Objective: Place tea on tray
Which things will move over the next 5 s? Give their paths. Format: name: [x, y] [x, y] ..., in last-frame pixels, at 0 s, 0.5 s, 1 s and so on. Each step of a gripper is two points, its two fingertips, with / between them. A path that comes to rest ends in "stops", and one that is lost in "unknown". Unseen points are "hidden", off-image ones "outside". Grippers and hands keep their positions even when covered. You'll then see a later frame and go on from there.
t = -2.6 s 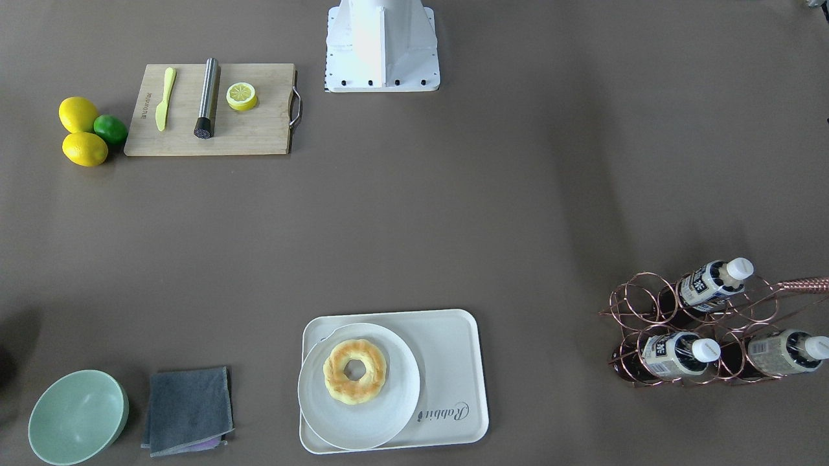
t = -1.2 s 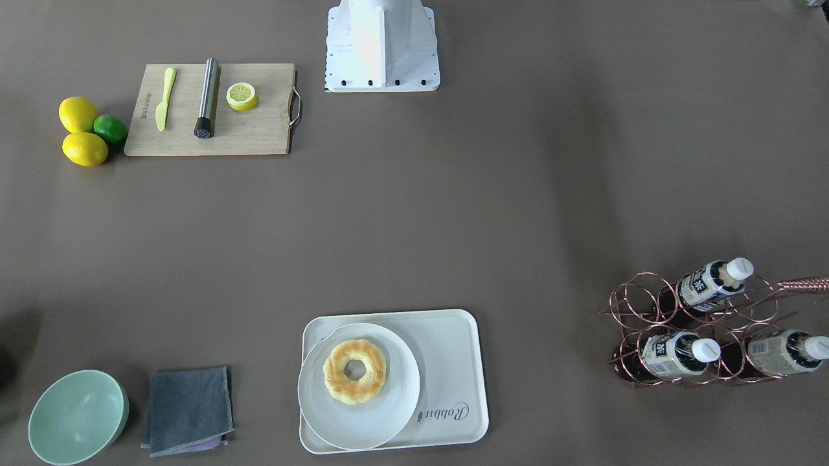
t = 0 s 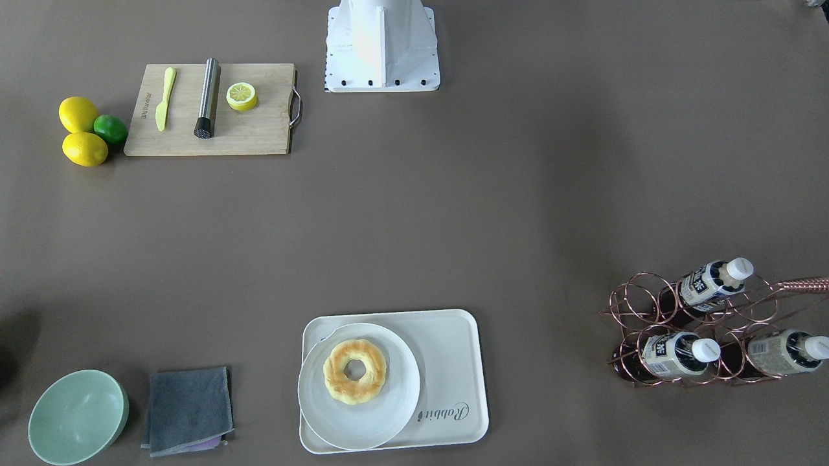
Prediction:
robot's left gripper: outside outside outside/[784, 198] [773, 236]/[720, 226] [793, 254]/[737, 248] [748, 261]/[695, 255] [757, 263]/[705, 257] [768, 270]/[717, 264] [762, 275]/[720, 270] [750, 277]/[729, 274] [756, 274]/[734, 271]
robot's right gripper: outside outside [49, 209]/outside [157, 217]/[100, 246] [172, 217]/[116, 246] stops

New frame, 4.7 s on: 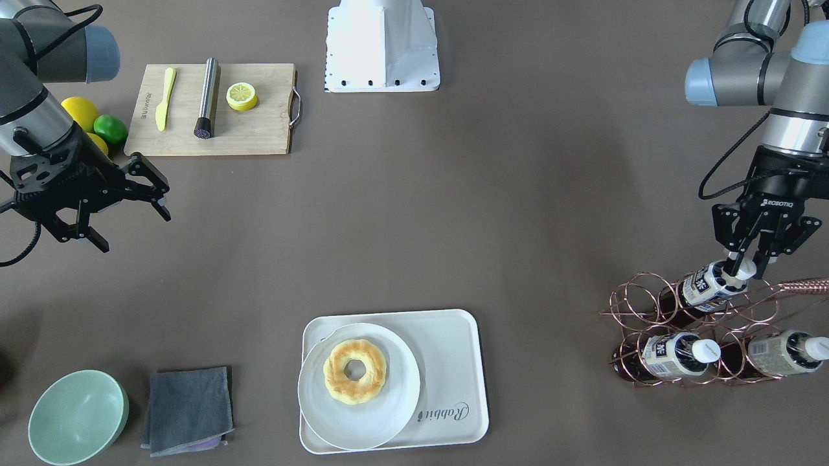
tea bottle with white cap: [705, 289] [721, 279] [748, 263] [748, 229] [638, 207] [514, 194] [423, 189] [408, 187] [394, 185] stops
robot's left gripper: [751, 276]/[730, 273] [767, 271]/[745, 268] [813, 250]/[791, 246] outside/[816, 199] [702, 182]/[678, 173] [524, 177]/[503, 167] [431, 159]/[413, 151] [401, 153]/[384, 146] [398, 154]/[382, 148] [397, 154]/[381, 147] [410, 153]/[373, 138]
robot's right gripper: [172, 220]/[116, 249] [171, 220]/[115, 249] [171, 220]/[115, 249] [172, 219]/[116, 248] [192, 212]/[138, 244] [227, 203]/[175, 238] [247, 200]/[197, 236] stops

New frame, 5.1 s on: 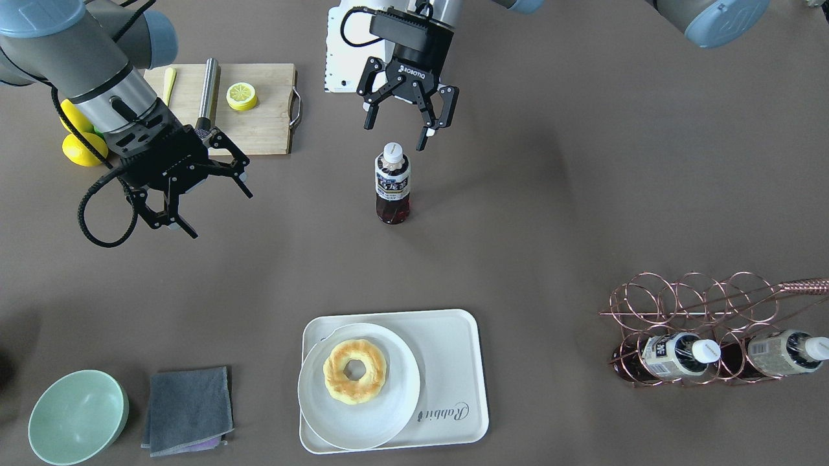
tea bottle with white cap: [392, 185] [392, 185] [392, 185] [392, 185] [392, 185] [392, 185] [392, 185] [392, 185] [399, 197] [408, 214] [424, 249]
robot's left gripper: [416, 149]/[371, 130] [492, 169]/[439, 146] [631, 181]/[577, 158] [719, 190]/[663, 169] [725, 190]/[669, 170] [724, 190]/[668, 170] [724, 190]/[668, 170] [723, 192]/[667, 172] [722, 192]/[666, 172] [722, 192]/[666, 171] [753, 185]/[698, 170]
robot's right gripper: [252, 198]/[203, 235] [293, 191]/[244, 226] [349, 159]/[302, 195] [385, 136]/[341, 168] [407, 131]/[363, 158] [418, 136]/[376, 161] [418, 140]/[378, 164] [413, 150]/[384, 167] [412, 155]/[397, 164] [421, 172]/[403, 181] [456, 238]/[435, 247]

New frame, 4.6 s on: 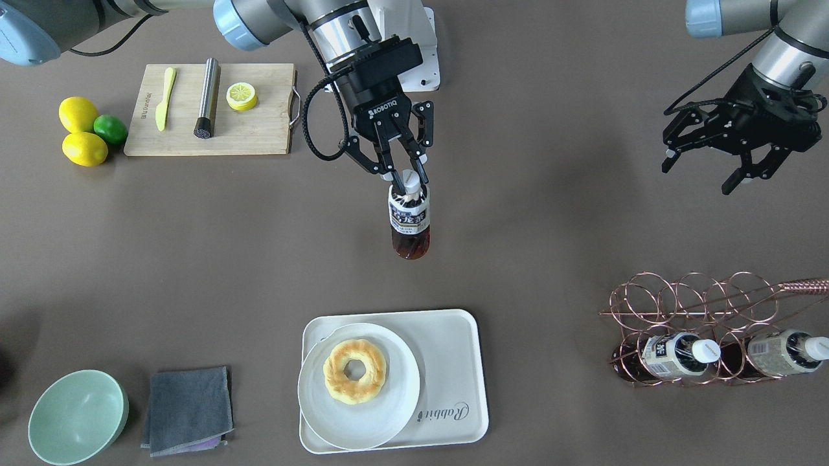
tea bottle with white cap: [409, 217] [428, 256] [444, 294] [442, 318] [440, 342] [439, 349] stops
robot's left gripper: [722, 190]/[666, 170] [762, 184]/[707, 170] [779, 180]/[725, 170] [780, 181]/[725, 171] [779, 182]/[724, 171] [780, 181]/[726, 171] [816, 171]/[763, 163] outside outside outside outside
robot's right gripper: [425, 183]/[406, 193] [461, 250]/[440, 258] [474, 298]/[452, 306] [469, 332]/[448, 339] [467, 339]/[445, 346] [483, 322]/[423, 342] [350, 316]/[288, 331] [112, 255]/[50, 262] outside outside outside

